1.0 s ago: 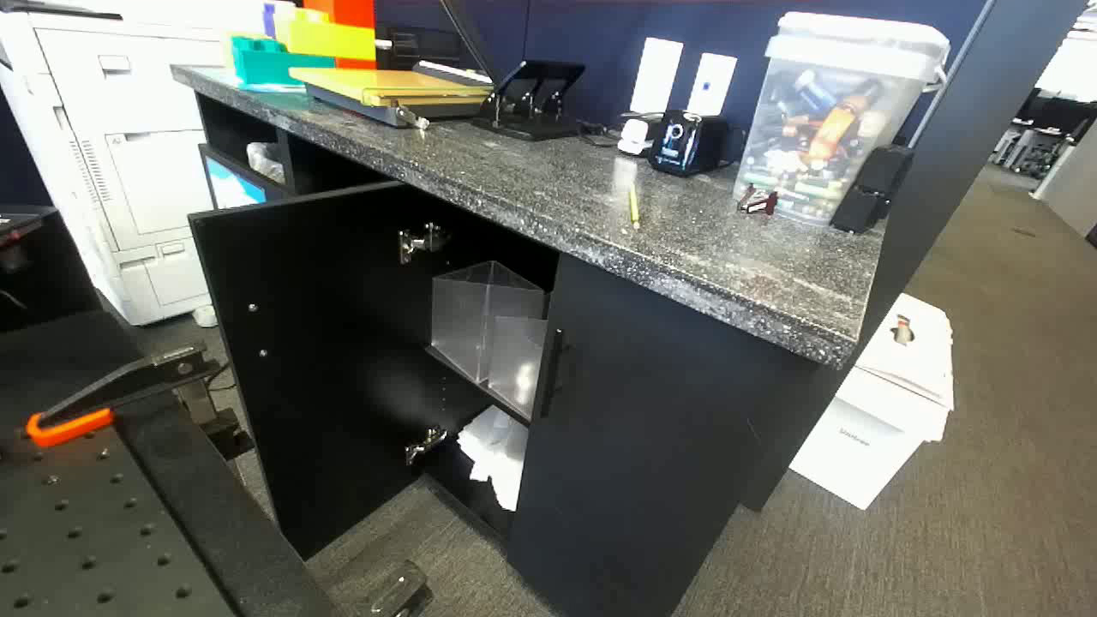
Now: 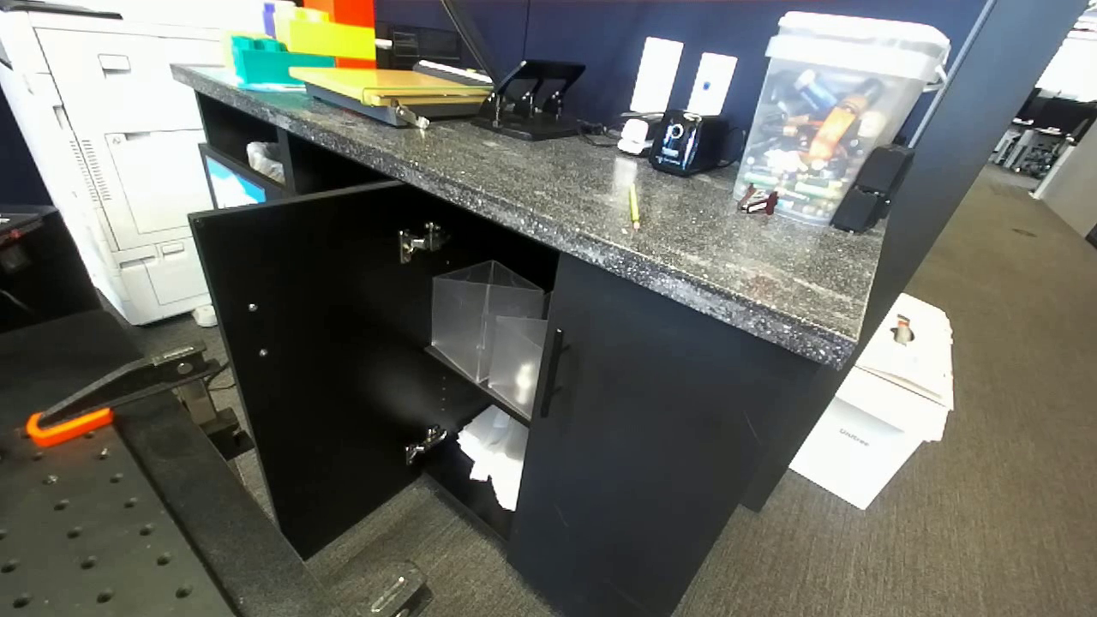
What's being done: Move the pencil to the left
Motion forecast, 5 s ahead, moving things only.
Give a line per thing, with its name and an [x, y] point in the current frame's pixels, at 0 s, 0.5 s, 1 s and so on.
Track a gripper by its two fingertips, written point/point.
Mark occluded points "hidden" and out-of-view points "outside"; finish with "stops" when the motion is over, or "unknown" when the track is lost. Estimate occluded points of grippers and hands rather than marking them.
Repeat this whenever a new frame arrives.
yellow pencil: [634, 207] [634, 207] [634, 207] [634, 207] [634, 207] [634, 207] [634, 207] [649, 210] [615, 192] [552, 164] [495, 147]
gripper: outside outside [620, 22]/[548, 5] [629, 123]/[571, 101] [634, 179]/[585, 155] [646, 214]/[601, 189] [655, 228]/[618, 210] [642, 222]/[632, 217] [623, 215]/[618, 213] [546, 165]/[543, 163] [471, 155]/[468, 152]

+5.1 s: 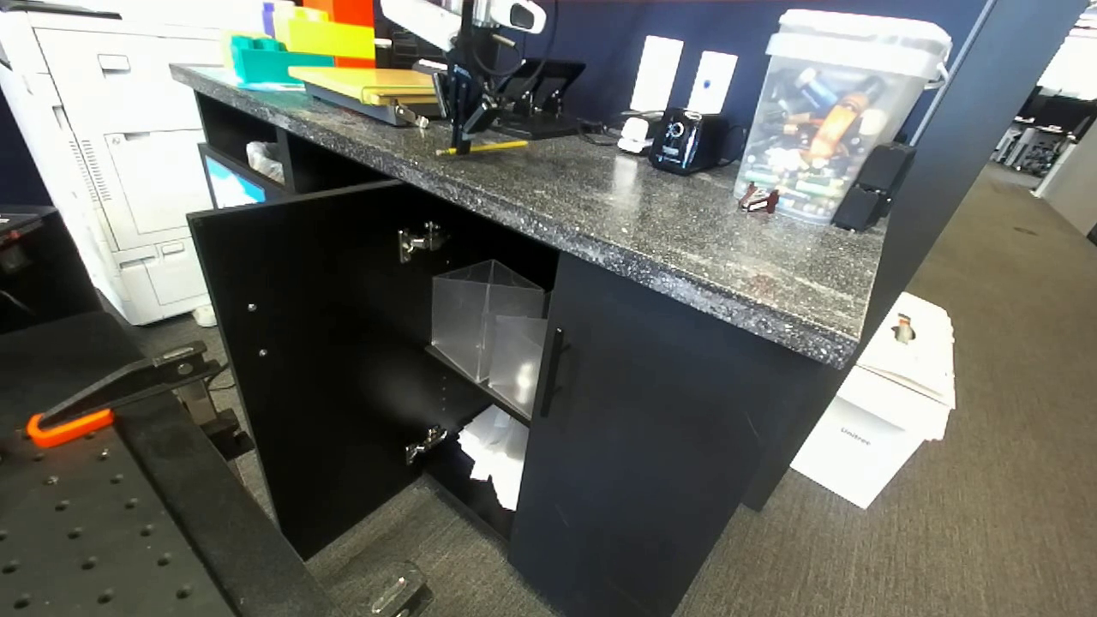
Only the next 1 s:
gripper: [462, 156]/[459, 154] [461, 159]/[453, 153] [459, 119]/[439, 103]

